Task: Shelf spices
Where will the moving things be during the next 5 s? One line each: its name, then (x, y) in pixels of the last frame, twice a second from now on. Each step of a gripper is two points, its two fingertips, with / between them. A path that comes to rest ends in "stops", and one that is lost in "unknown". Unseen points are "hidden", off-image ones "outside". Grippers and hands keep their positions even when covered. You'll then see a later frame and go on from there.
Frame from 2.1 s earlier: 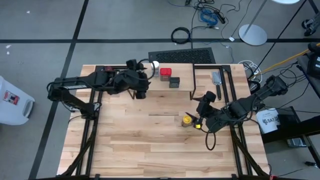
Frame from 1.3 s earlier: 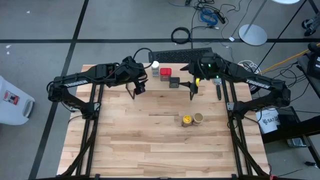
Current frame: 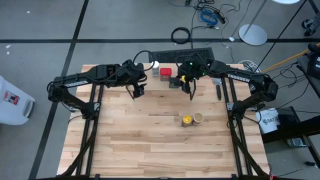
black-lidded square spice jar: (174, 83) (173, 87) (172, 100) (170, 114) (169, 113) (167, 114) (165, 114) (165, 114) (165, 114) (162, 114) (159, 116)
robot's left gripper: (141, 72)/(146, 84) (145, 76)/(149, 87) (151, 88)/(153, 100) (156, 99)/(159, 112) (160, 105)/(162, 118) (164, 107)/(165, 120) (165, 109)/(167, 121) (165, 109)/(167, 121) (165, 110)/(166, 117) (166, 111)/(166, 116) (160, 113)/(160, 118)
robot's right gripper: (174, 85)/(175, 79) (173, 87)/(174, 83) (173, 100)/(173, 96) (172, 114)/(171, 109) (171, 114)/(170, 109) (167, 115)/(167, 110) (166, 116)/(166, 111) (166, 116)/(166, 111) (166, 115)/(166, 110) (166, 117)/(166, 110) (170, 112)/(170, 102)

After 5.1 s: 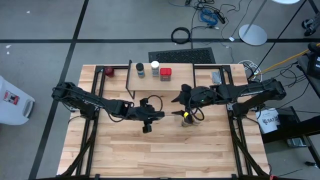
black-lidded square spice jar: (158, 116) (149, 118) (138, 115) (139, 114) (139, 114) (151, 119) (165, 124) (167, 124) stops
robot's left gripper: (156, 114)/(157, 119) (146, 116)/(147, 121) (137, 114)/(139, 119) (136, 114)/(137, 119) (141, 112)/(142, 117) (153, 117)/(154, 122) (166, 123)/(166, 128) (169, 125)/(169, 130) (168, 122)/(168, 127) (167, 123)/(167, 128) (165, 123)/(165, 130)
robot's right gripper: (172, 113)/(172, 103) (177, 126)/(177, 115) (177, 129)/(177, 118) (173, 130)/(173, 119) (172, 128)/(172, 117) (173, 128)/(173, 117) (179, 126)/(180, 116) stops

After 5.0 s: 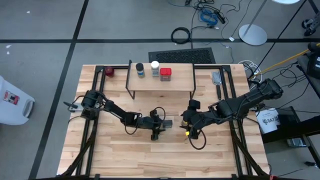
white-capped spice bottle: (155, 69) (155, 69) (155, 69) (155, 69) (155, 69) (155, 69) (155, 69) (155, 69) (155, 68) (153, 67) (152, 78)
robot's left gripper: (165, 123)/(165, 130) (158, 111)/(159, 119) (146, 83)/(150, 92) (147, 58)/(150, 67) (150, 59)/(153, 68) (152, 57)/(154, 68) (154, 59)/(156, 70) (156, 59)/(157, 69) (156, 62)/(157, 68) (154, 60)/(155, 67) (150, 68)/(150, 75)
robot's right gripper: (180, 126)/(181, 116) (179, 121)/(181, 111) (171, 106)/(173, 96) (170, 112)/(172, 102) (172, 118)/(173, 108) (172, 118)/(173, 108) (172, 118)/(174, 108) (172, 118)/(174, 108) (173, 118)/(174, 108) (173, 118)/(174, 108) (172, 112)/(175, 102)

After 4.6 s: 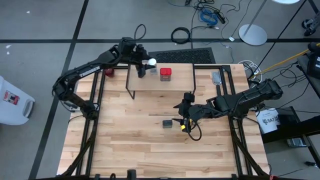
white-capped spice bottle: (153, 66) (151, 81) (156, 93) (167, 103) (177, 112) (178, 116) (178, 119) stops
robot's left gripper: (153, 60)/(154, 67) (150, 72)/(150, 79) (159, 91)/(158, 99) (174, 100)/(174, 109) (179, 106)/(180, 114) (180, 109)/(180, 117) (180, 113)/(181, 121) stops
robot's right gripper: (173, 118)/(174, 108) (172, 112)/(175, 102) (177, 116)/(179, 106) (195, 123)/(198, 114) (198, 123)/(200, 113) stops

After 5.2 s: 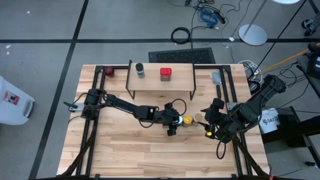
red-lidded square spice jar: (166, 75) (166, 75) (166, 75) (166, 75) (166, 75) (166, 75) (166, 75) (166, 75) (166, 75) (166, 80) (154, 95)
robot's left gripper: (180, 115)/(182, 125) (180, 115)/(181, 125) (162, 96)/(165, 108) (148, 69)/(153, 79) (156, 67)/(158, 78) (162, 67)/(163, 79) (165, 66)/(166, 77) (165, 68)/(166, 78) (166, 71)/(166, 77) (167, 75)/(167, 81) (156, 90)/(155, 97)

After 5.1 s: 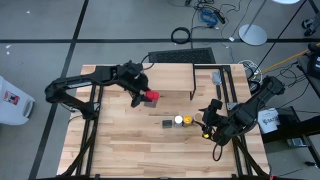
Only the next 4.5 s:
red-lidded square spice jar: (151, 99) (146, 110) (140, 120) (137, 120) (135, 125) (135, 125) stops
robot's left gripper: (152, 94)/(151, 101) (141, 111)/(141, 119) (140, 115)/(141, 122) (136, 115)/(138, 122) (136, 122)/(136, 130) (135, 122)/(135, 129) (135, 117)/(136, 127) (136, 114)/(137, 125) (129, 89)/(134, 101) (117, 79)/(125, 90)
robot's right gripper: (195, 121)/(199, 110) (195, 121)/(198, 111) (195, 121)/(198, 111) (193, 120)/(196, 109) (190, 116)/(193, 106) (189, 116)/(192, 106) (186, 118)/(190, 108) (182, 118)/(185, 108) (161, 88)/(164, 78) (149, 67)/(151, 57)

